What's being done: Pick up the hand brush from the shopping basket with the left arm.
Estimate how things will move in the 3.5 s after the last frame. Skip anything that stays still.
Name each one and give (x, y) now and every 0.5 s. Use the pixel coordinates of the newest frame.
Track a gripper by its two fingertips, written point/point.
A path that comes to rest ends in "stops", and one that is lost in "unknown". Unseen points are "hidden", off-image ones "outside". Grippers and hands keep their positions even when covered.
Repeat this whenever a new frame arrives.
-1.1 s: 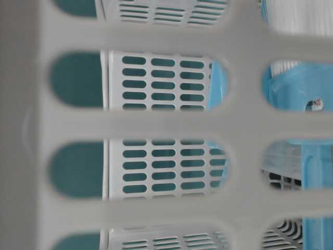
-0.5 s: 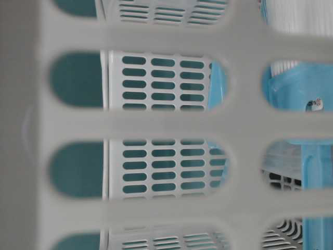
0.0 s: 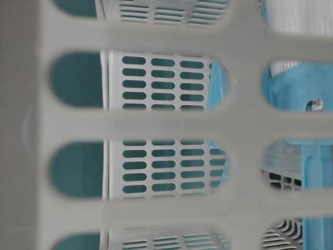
blue hand brush: (308, 112) (308, 112) (308, 112) (308, 112) (308, 112) (310, 113) (285, 93) hidden
left gripper: outside (114, 186)/(96, 228) (238, 187)/(232, 237) (271, 190)/(271, 231) (302, 193)/(307, 224) (318, 197)/(323, 218) (272, 192)/(275, 212) outside

